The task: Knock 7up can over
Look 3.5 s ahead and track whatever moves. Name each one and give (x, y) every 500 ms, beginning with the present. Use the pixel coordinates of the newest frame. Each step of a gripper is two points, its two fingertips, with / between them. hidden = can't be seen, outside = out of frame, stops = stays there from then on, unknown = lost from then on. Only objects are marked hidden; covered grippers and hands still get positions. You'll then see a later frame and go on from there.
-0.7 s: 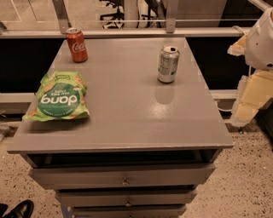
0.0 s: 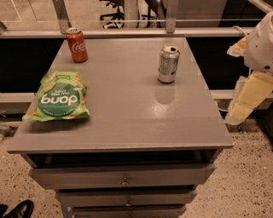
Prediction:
silver 7up can: (168, 64) (168, 64) (168, 64) (168, 64) (168, 64) (167, 65) (152, 77) (139, 88)
robot gripper with yellow fingers: (229, 122)/(228, 52) (214, 104)/(219, 47) (198, 87)/(210, 41) (183, 80)/(196, 41) (171, 80)/(183, 44) (163, 81)/(173, 47) (157, 83)/(163, 49) (153, 85)/(157, 51)

